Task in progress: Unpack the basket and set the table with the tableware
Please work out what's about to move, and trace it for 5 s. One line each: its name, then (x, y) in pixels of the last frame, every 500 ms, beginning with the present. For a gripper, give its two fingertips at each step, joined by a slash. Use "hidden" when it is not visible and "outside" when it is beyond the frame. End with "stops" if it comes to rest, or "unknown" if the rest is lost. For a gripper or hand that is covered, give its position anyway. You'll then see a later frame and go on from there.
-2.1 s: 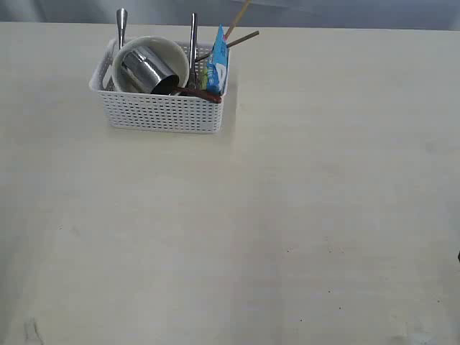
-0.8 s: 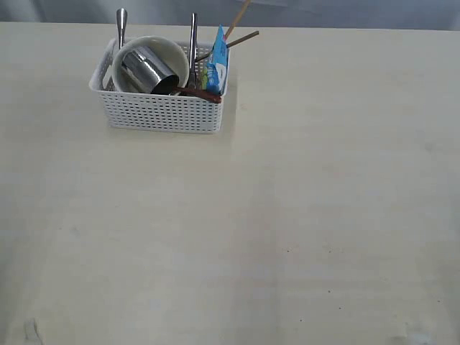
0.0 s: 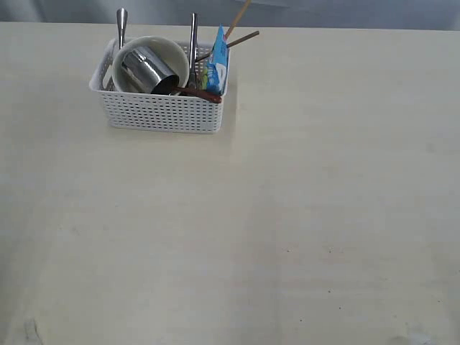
light wooden chopstick: (224, 40) (224, 40) (224, 40) (224, 40) (224, 40) (224, 40) (224, 40) (227, 24) (259, 12) (297, 1) (382, 72)
robot's right gripper: outside outside outside outside outside/(267, 0) outside outside outside outside outside outside

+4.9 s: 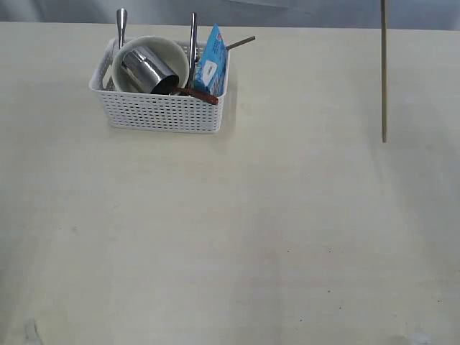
light wooden chopstick: (384, 58) (372, 163) (352, 219) (356, 239) (354, 237) stops
robot's right gripper: outside (359, 91)/(364, 91) (342, 144)/(347, 145) (339, 169)/(344, 169) (330, 169)/(351, 169) (318, 103)/(346, 104) (266, 8)/(301, 28) (241, 23)/(270, 46) (242, 28)/(266, 54) (240, 29)/(262, 55) (236, 33)/(242, 38)

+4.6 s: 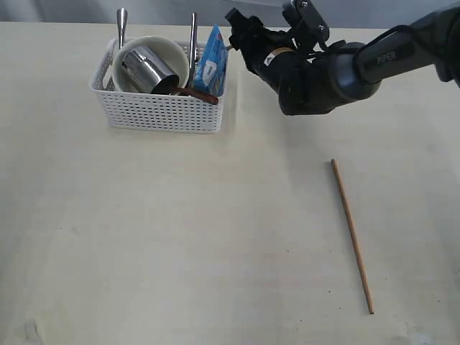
brown wooden chopstick: (205, 57) (205, 53) (204, 48) (210, 32) (219, 6) (275, 9) (355, 144) (386, 229) (377, 238) (372, 243) (372, 235)
robot's right gripper: (237, 28)/(258, 52) (237, 33)/(241, 37) (237, 29)/(240, 33) outside outside outside (360, 57)/(366, 58) (389, 155)/(395, 155) (361, 164)/(366, 164) (354, 170)/(358, 171) (350, 162)/(355, 162)

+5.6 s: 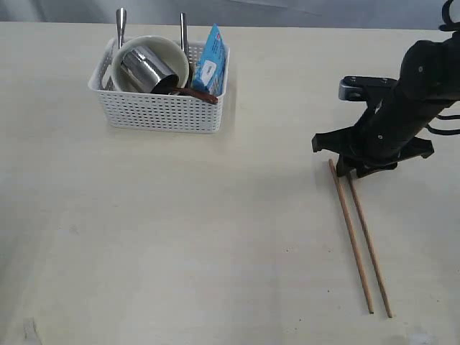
blue snack bag: (211, 68) (211, 68) (211, 68) (211, 68) (210, 71) (210, 73) (211, 58) (223, 32) (300, 72) (340, 109) (328, 109)
robot's right gripper: (339, 172)/(360, 173) (340, 113)/(362, 115) outside (214, 28)/(249, 29) (191, 54)/(224, 55) (202, 62)/(215, 62) (208, 50)/(209, 50) outside (357, 46)/(358, 46) (326, 88)/(327, 88) (312, 90)/(316, 88)

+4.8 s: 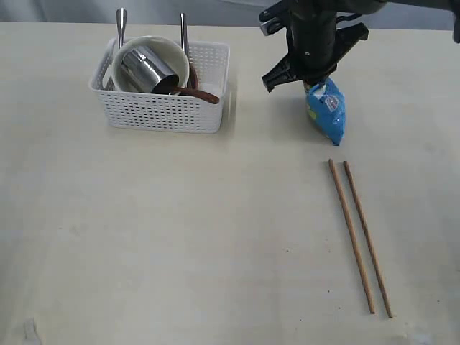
dark red wooden spoon: (178, 91) (178, 91) (178, 91) (178, 91) (178, 91) (178, 91) (178, 91) (178, 92) (189, 89) (204, 85) (218, 80)
steel cup: (149, 71) (149, 71) (149, 71) (149, 71) (149, 71) (149, 71) (149, 71) (149, 72) (147, 74) (144, 75) (142, 76)
robot's right gripper: (314, 87)/(314, 86) (301, 98)/(329, 81) (329, 58)/(332, 57) (324, 103)/(324, 103) (304, 43)/(304, 43) (239, 59)/(240, 59) (186, 88)/(208, 73) (188, 108)/(205, 96) (194, 107)/(202, 101) (199, 101)/(207, 95) (247, 85)/(254, 76)

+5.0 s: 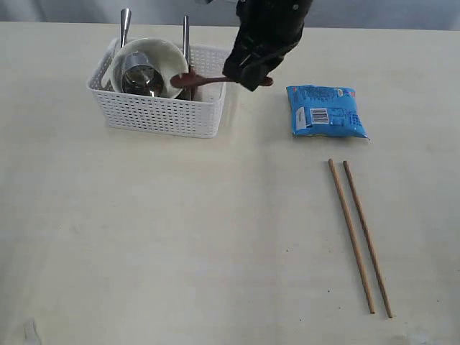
dark red wooden spoon: (218, 80) (227, 51) (226, 68) (279, 136) (322, 206) (317, 224) (306, 225) (318, 239) (315, 240) (320, 243) (320, 242)
robot's right gripper: (247, 85)/(254, 76) (265, 50)/(271, 38) (273, 50)/(267, 36) (308, 75)/(296, 65) (357, 167)/(341, 163) (334, 178)/(320, 174) (316, 176)/(303, 173) (321, 189)/(308, 188) (315, 190)/(302, 189) (323, 194)/(305, 193) (314, 171)/(289, 167)

